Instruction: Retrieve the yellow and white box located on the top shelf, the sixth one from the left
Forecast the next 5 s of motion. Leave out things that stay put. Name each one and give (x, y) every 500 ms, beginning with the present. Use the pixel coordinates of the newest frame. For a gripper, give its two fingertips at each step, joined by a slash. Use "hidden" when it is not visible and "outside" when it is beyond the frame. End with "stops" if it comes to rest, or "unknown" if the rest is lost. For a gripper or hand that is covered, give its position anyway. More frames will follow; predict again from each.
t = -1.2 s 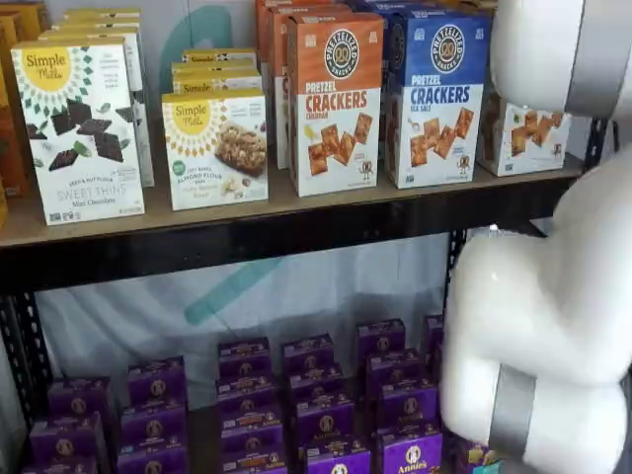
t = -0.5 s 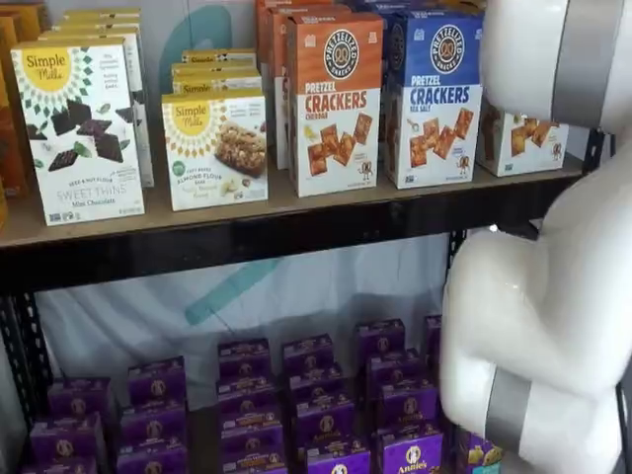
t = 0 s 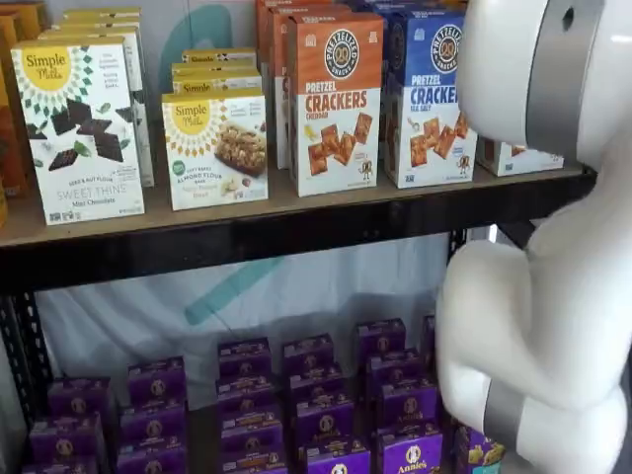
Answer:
yellow and white pretzel cracker box: (528, 91) (528, 91) (528, 91) (529, 91) (530, 91) (532, 92) (533, 92) (534, 92) (537, 93) (539, 95) (543, 94)
robot gripper: (533, 94)/(627, 89) (515, 79)/(609, 75) (503, 67)/(592, 63) (501, 59)/(581, 56) (504, 55)/(576, 53) (506, 55)/(575, 53) (506, 55)/(575, 53) (508, 56)/(577, 54) (511, 57)/(580, 55) (513, 58)/(582, 56) (517, 58)/(587, 56)

